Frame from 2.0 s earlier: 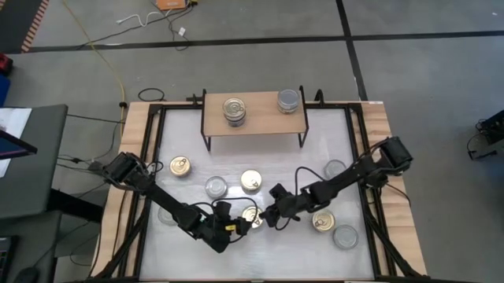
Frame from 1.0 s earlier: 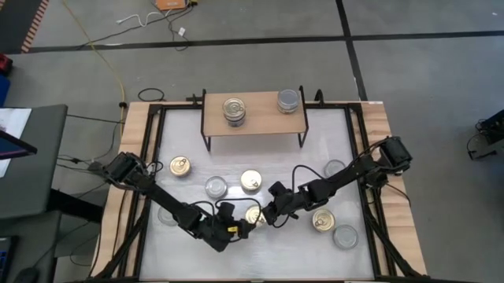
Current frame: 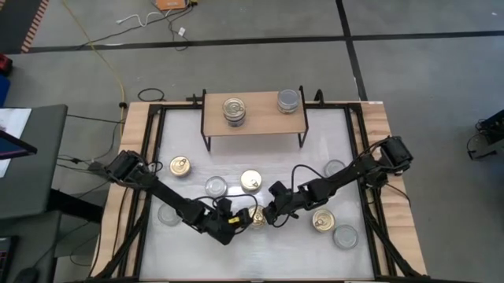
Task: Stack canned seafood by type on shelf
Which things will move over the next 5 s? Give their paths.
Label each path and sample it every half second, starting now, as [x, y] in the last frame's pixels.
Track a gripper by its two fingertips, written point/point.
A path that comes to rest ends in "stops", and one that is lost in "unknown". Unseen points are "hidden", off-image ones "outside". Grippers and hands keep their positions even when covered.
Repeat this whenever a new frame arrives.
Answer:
gold-lidded can: [257, 217] [262, 219] [268, 220] [272, 222] stops
robot's left gripper: [246, 223]/[254, 220] [251, 218]/[259, 215] [250, 225]/[258, 222] [253, 223]/[261, 223] [252, 223]/[260, 223] [269, 217]/[275, 220] [266, 207]/[276, 215] [274, 217]/[283, 225] [271, 216]/[280, 224] [269, 215]/[282, 227] [266, 213]/[279, 226]
robot's right gripper: [267, 211]/[269, 210] [268, 211]/[269, 210] [272, 209]/[274, 208] [295, 199]/[296, 197] [300, 207]/[301, 205] [300, 210]/[301, 208] stops

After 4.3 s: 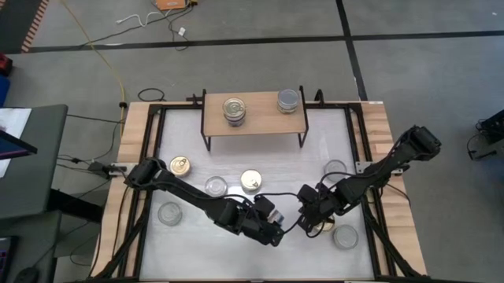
gold-lidded can: [274, 221] [273, 220] [272, 219] [271, 219] [265, 209] [264, 203] [260, 204] [242, 206] stops
robot's left gripper: [270, 216]/[281, 225] [268, 214]/[281, 227] [264, 214]/[277, 227] [261, 214]/[272, 228] [254, 209]/[266, 221] [255, 202]/[266, 210] [255, 205]/[261, 213] [229, 200]/[233, 209] [229, 200]/[238, 214] [233, 205]/[242, 219] [231, 204]/[243, 221]

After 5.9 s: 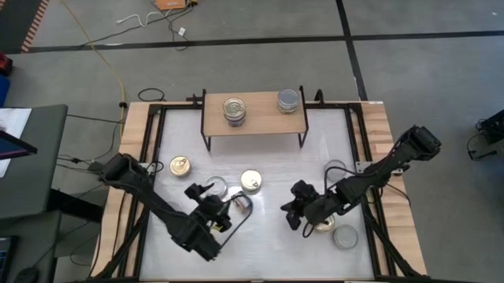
gold-lidded can: [242, 203] [242, 203] [242, 203] [242, 203] [242, 203] [241, 203] [237, 208] [229, 218] [238, 213] [243, 212] [244, 212]
robot's left gripper: [213, 184]/[228, 201] [208, 185]/[214, 206] [198, 178]/[200, 199] stops
robot's right gripper: [281, 207]/[282, 207] [258, 201]/[258, 201] [245, 199]/[248, 198] [245, 197]/[251, 194] [240, 202]/[254, 194] [238, 206]/[252, 198] [235, 210]/[244, 206] [226, 220]/[234, 219] [240, 214]/[247, 214] [239, 215]/[249, 214] [253, 204]/[266, 202]

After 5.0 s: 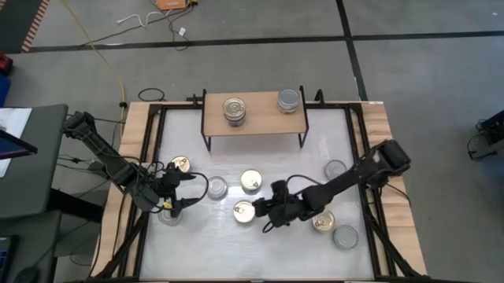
gold-lidded can: [234, 110] [234, 110] [234, 110] [234, 110] [234, 110] [234, 110] [226, 103] [224, 101] [223, 100] [223, 100] [219, 100]
gold-lidded can: [235, 116] [235, 116] [235, 116] [235, 116] [235, 116] [235, 116] [228, 109] [226, 106] [225, 106] [224, 105] [221, 106]
robot's left gripper: [197, 178]/[200, 199] [201, 185]/[205, 202] [214, 188]/[223, 202] [218, 181]/[227, 198] [201, 167]/[208, 184] [187, 151]/[192, 168] [186, 149]/[192, 166] stops
robot's right gripper: [253, 204]/[266, 202] [270, 200]/[284, 196] [291, 197]/[304, 187] [300, 181]/[308, 171] [263, 145]/[267, 141] [245, 124]/[246, 123] [238, 114]/[238, 114] [239, 109]/[240, 109] [234, 103]/[235, 103] [235, 105]/[236, 105] [234, 95]/[234, 95]

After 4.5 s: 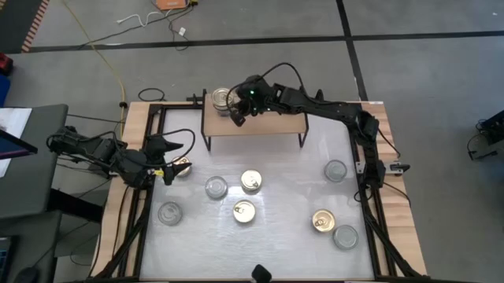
gold-lidded can: [223, 100] [219, 100] [215, 101] stops
robot's left gripper: [184, 146]/[192, 163] [184, 146]/[192, 163] [184, 146]/[192, 163] [183, 147]/[191, 164] [183, 145]/[191, 161] [204, 155]/[213, 172] [227, 175]/[240, 184] [232, 177]/[248, 182] [231, 172]/[246, 179] [230, 173]/[245, 180] [232, 177]/[246, 183]
robot's right gripper: [235, 105]/[236, 105] [234, 95]/[234, 95] [236, 96]/[236, 96] [232, 103]/[232, 103] [245, 119]/[245, 119] [269, 144]/[269, 143] [297, 179]/[297, 179] [278, 185]/[282, 182] [260, 179]/[266, 177] [255, 179]/[259, 178] [256, 179]/[259, 179]

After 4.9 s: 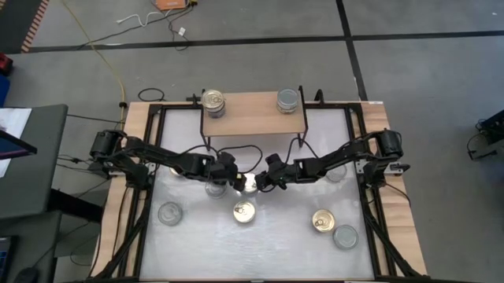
gold-lidded can: [249, 184] [251, 185] [252, 187] [252, 188] [253, 189] [254, 190] [256, 191] [259, 193] [263, 193] [268, 191] [270, 190]
robot's left gripper: [231, 174]/[246, 181] [235, 180]/[248, 185] [240, 186]/[253, 188] [246, 193]/[259, 193] [247, 191]/[259, 190] [245, 198]/[257, 197] [246, 193]/[258, 192] [248, 191]/[260, 190] [247, 190]/[259, 189] [248, 193]/[260, 191] [249, 194]/[260, 194]
robot's right gripper: [256, 179]/[258, 178] [260, 180]/[262, 179] [262, 181]/[263, 180] [263, 182]/[264, 182] [265, 184]/[266, 183] [265, 185]/[266, 185] [265, 187]/[266, 187] [264, 187]/[265, 187] [273, 183]/[274, 182] [277, 181]/[279, 179] [282, 188]/[287, 185]

